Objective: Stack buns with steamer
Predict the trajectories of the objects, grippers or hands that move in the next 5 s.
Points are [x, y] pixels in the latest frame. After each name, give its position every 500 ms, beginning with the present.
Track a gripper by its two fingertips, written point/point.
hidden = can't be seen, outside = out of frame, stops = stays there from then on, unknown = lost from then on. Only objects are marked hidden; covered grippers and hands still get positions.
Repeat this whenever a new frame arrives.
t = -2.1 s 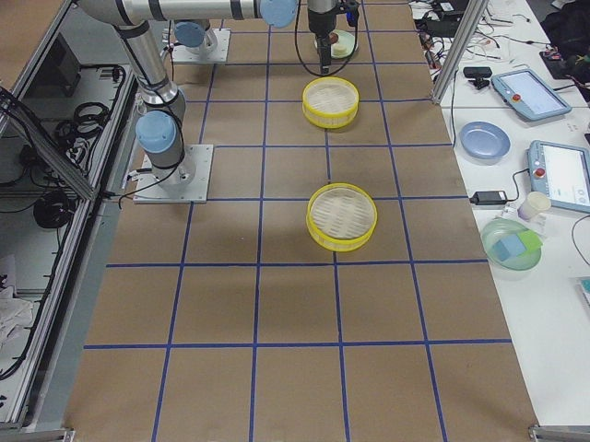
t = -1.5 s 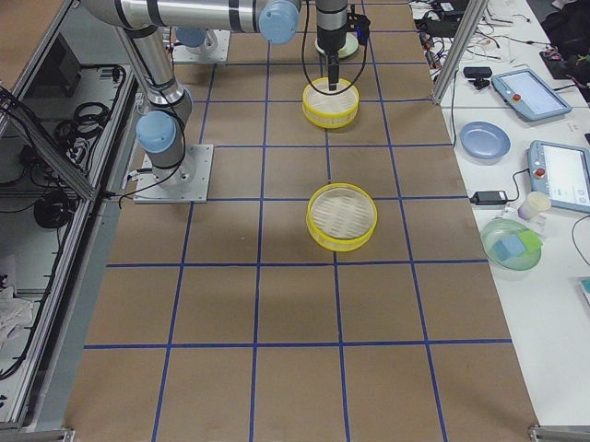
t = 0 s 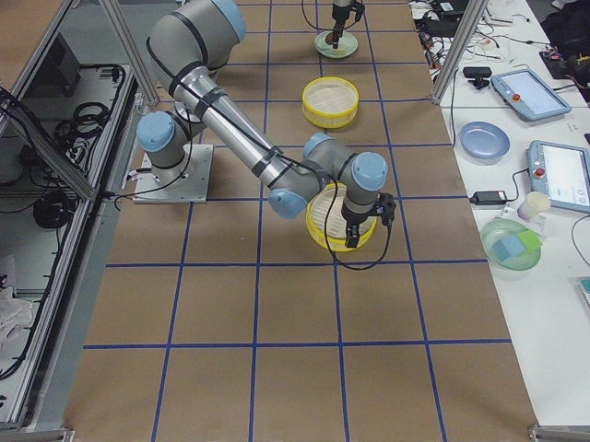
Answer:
yellow steamer basket: [341, 216] [341, 216] [341, 216] [341, 215] [343, 210] [346, 200] [350, 186] [353, 166] [353, 142] [352, 118] [339, 100]
white bun: [339, 46] [339, 46] [342, 44] [347, 45] [337, 67] [332, 78] [331, 82] hidden hidden hidden hidden
robot's left gripper: [340, 36]/[336, 47] [340, 46]/[337, 53] [343, 43]/[343, 45] [350, 44]/[350, 45] [337, 70]/[338, 71] [328, 81]/[329, 83] [327, 76]/[332, 82] [328, 74]/[334, 80] [337, 44]/[341, 55] [341, 17]/[343, 29] [332, 17]/[338, 28]
robot's right gripper: [348, 217]/[348, 244] [348, 230]/[349, 254] [347, 236]/[347, 254] [346, 243]/[346, 248] [347, 240]/[347, 242] [350, 224]/[350, 226] [354, 212]/[354, 214] [358, 201]/[358, 203] [360, 177]/[360, 179] [354, 133]/[354, 134] [339, 100]/[338, 102]

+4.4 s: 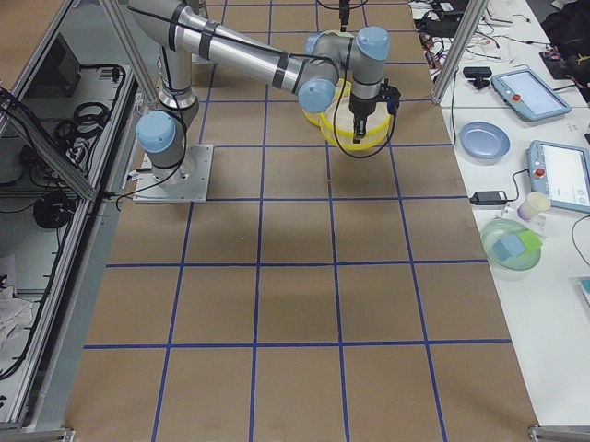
yellow steamer basket: [354, 121] [341, 102] [328, 85] [329, 87] stops
robot's left gripper: [342, 19]/[344, 31] [333, 16]/[338, 27] [332, 26]/[340, 35] [332, 30]/[342, 38] [330, 35]/[338, 42] [334, 39]/[336, 41] [341, 34]/[343, 36] [344, 36]/[346, 37] [339, 48]/[341, 49] [330, 63]/[333, 64] [322, 61]/[337, 66]
robot's right gripper: [356, 138]/[356, 140] [341, 103]/[341, 104] [328, 97]/[328, 99] [325, 100]/[325, 102] [330, 104]/[330, 106] [330, 105]/[330, 107] [330, 106]/[330, 108] [331, 104]/[331, 110] [337, 97]/[336, 110] [331, 75]/[330, 93] [316, 51]/[315, 70]

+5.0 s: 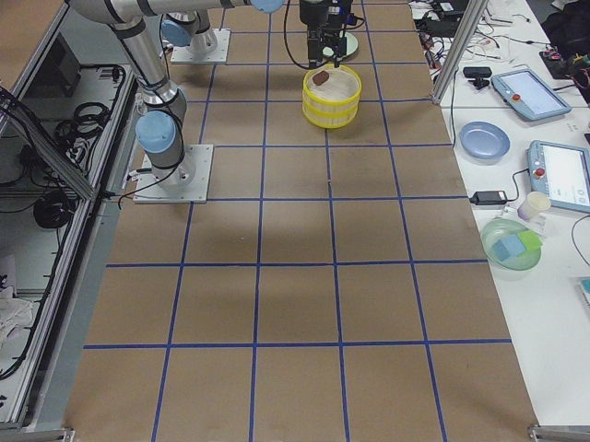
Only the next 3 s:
robot's left gripper: [322, 62]/[337, 66] [327, 52]/[339, 58] [332, 24]/[336, 35] [330, 2]/[332, 14] outside outside outside

